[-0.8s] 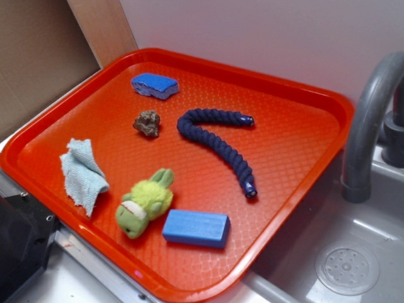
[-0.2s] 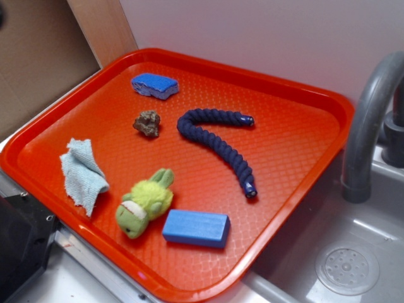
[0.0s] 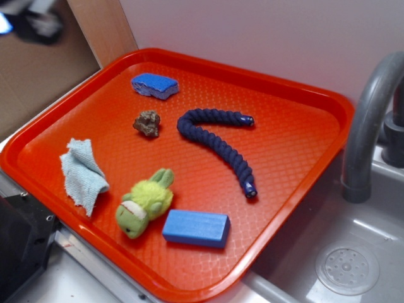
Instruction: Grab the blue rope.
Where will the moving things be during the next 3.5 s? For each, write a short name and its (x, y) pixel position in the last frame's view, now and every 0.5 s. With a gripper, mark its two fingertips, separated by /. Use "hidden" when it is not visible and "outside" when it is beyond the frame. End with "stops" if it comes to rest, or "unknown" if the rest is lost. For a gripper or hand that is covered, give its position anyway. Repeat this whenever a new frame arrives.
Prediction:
dark blue rope: (216, 141) (216, 141) (216, 141) (216, 141) (217, 139) (217, 135) (208, 132) (194, 95)
green plush toy: (145, 203) (145, 203) (145, 203) (145, 203) (145, 203) (145, 203) (142, 204) (128, 197)
robot gripper: (0, 34)/(42, 35) (88, 72)/(151, 67) (150, 104)/(223, 95) (171, 126)/(239, 119) (187, 136)/(243, 131) (199, 140)/(240, 138) (185, 141)/(217, 150) (168, 76)/(199, 89)

